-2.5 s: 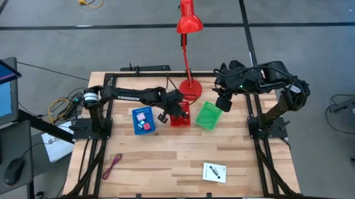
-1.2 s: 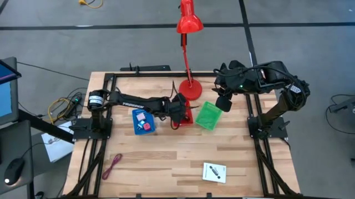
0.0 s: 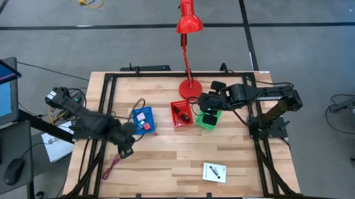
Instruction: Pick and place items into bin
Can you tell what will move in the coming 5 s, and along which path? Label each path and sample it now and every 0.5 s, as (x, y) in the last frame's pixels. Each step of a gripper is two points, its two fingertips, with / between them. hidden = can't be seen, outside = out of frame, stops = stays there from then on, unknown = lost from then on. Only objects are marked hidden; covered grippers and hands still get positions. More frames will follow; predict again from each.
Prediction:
purple coiled cable: (112, 166) (112, 166) (112, 166) (112, 167) (112, 166) (133, 156) (170, 128) (184, 112) (182, 112) stops
robot's left gripper: (127, 141)/(129, 145) (120, 156)/(122, 161) (114, 157)/(117, 162) (114, 161)/(117, 165) (114, 164)/(116, 169) (136, 159)/(136, 160) (169, 114)/(169, 114) (185, 110)/(185, 110) (184, 108)/(185, 110) (184, 103)/(187, 106) (182, 92)/(184, 96)
robot's right gripper: (204, 105)/(206, 101) (201, 105)/(202, 100) (200, 105)/(202, 100) (200, 105)/(201, 100) (200, 105)/(201, 100) (199, 105)/(200, 100) (206, 105)/(208, 100) (215, 104)/(217, 100) (216, 104)/(217, 99) (216, 104)/(217, 100) (218, 125)/(220, 121)

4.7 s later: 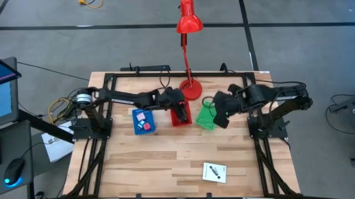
robot's left gripper: (185, 100)/(187, 104) (178, 90)/(180, 95) (180, 120)/(178, 126) (193, 152)/(192, 154) (202, 160)/(201, 163) (201, 166)/(197, 169) (207, 166)/(203, 168) (206, 166)/(202, 168) stops
robot's right gripper: (217, 109)/(219, 105) (220, 136)/(221, 131) (224, 153)/(225, 151) (226, 174)/(226, 174) (223, 179)/(223, 179) (223, 177)/(223, 177) (225, 179)/(225, 179) (227, 177)/(227, 177) (227, 177)/(227, 177) (224, 174)/(224, 174) (225, 174)/(225, 174)

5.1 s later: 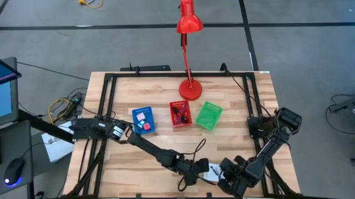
white booklet: (215, 172) (215, 173) (215, 170) (213, 152) (212, 134) (210, 119) (207, 118) stops
robot's left gripper: (205, 169)/(201, 170) (208, 168)/(203, 168) (210, 172)/(206, 173) (210, 172)/(210, 172) (211, 148)/(211, 148) (205, 122)/(205, 122) (203, 120)/(203, 122) (205, 118)/(204, 123) (203, 120)/(202, 124) (164, 101)/(166, 107) (124, 108)/(126, 113)
robot's right gripper: (225, 175)/(225, 175) (225, 174)/(225, 174) (225, 174)/(225, 174) (221, 173)/(221, 173) (219, 162)/(219, 162) (221, 164)/(221, 164) (220, 162)/(220, 162) (221, 163)/(221, 163) (222, 160)/(222, 160) (231, 152)/(231, 152) (241, 129)/(241, 129)

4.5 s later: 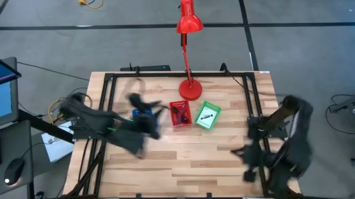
robot's left gripper: (164, 101)/(166, 107) (124, 108)/(126, 113) (138, 139)/(136, 145) (128, 130)/(126, 136) (132, 130)/(130, 136) (129, 129)/(127, 135) (130, 134)/(127, 139) (133, 137)/(130, 142) stops
robot's right gripper: (231, 152)/(231, 152) (241, 129)/(241, 129) (218, 129)/(218, 129) (223, 125)/(223, 125) stops

